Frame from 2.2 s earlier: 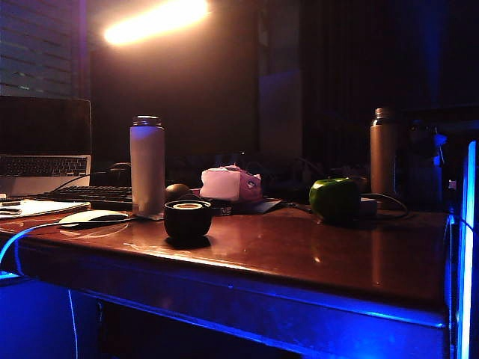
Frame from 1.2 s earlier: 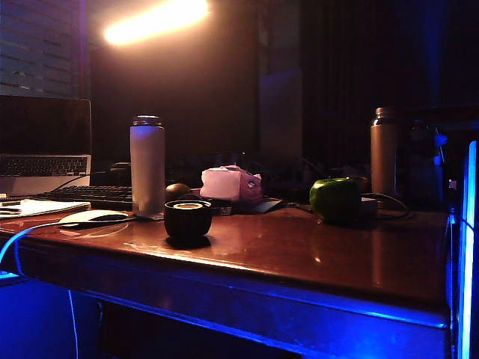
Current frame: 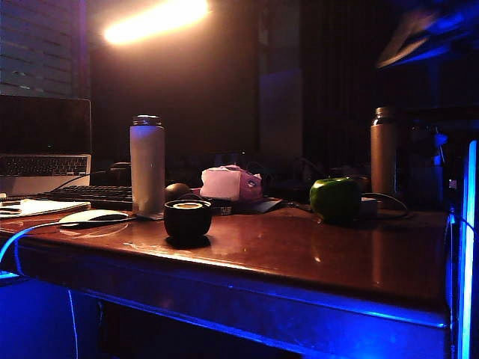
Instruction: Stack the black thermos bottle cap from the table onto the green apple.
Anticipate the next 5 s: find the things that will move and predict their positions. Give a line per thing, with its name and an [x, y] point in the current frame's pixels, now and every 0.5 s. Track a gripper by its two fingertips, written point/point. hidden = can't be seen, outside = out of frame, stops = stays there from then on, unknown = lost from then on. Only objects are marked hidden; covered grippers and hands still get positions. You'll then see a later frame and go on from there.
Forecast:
black thermos bottle cap: [188, 220] [188, 220] [188, 220] [188, 220] [189, 220] [190, 219] [190, 219] [191, 219] [192, 219] [224, 173] [268, 141]
robot's right gripper: [398, 56]/[399, 56] [290, 88]/[291, 88] [235, 146]/[235, 147] [170, 158]/[220, 168] [157, 196]/[208, 194] [163, 222]/[214, 214] [153, 214]/[203, 209] [156, 220]/[206, 213] [164, 221]/[201, 216] [177, 193]/[214, 188] [250, 137]/[283, 134]

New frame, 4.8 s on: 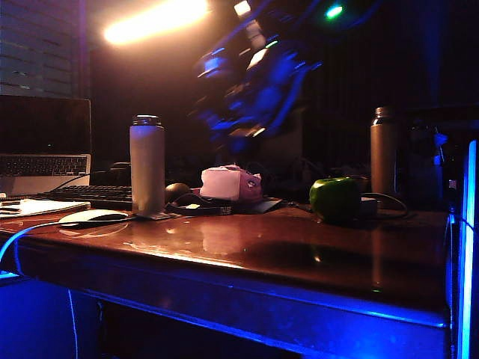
black thermos bottle cap: [242, 146] [296, 135] [331, 134] [347, 148] [340, 158] [334, 166] [332, 167] [338, 164] [335, 162] [332, 167] [331, 167]
robot's right gripper: [216, 146]/[251, 142] [282, 132]/[314, 127] [324, 133]/[355, 126] [322, 143]/[351, 139] [318, 160]/[347, 157] [313, 160]/[341, 157] [313, 168]/[341, 164] [318, 164]/[347, 161] [315, 160]/[343, 157] [311, 167]/[339, 164] [315, 168]/[343, 163]

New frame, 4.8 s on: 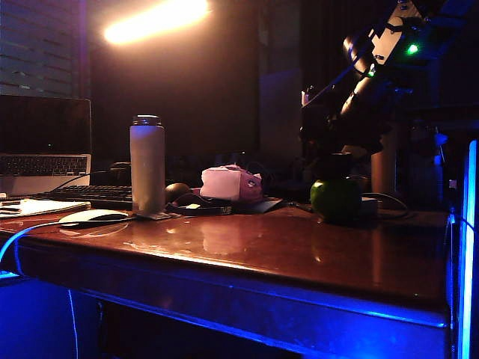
robot's right gripper: [314, 167]/[342, 163] [311, 169]/[346, 164] [310, 168]/[348, 162] [311, 124]/[350, 119] outside outside outside outside outside outside outside

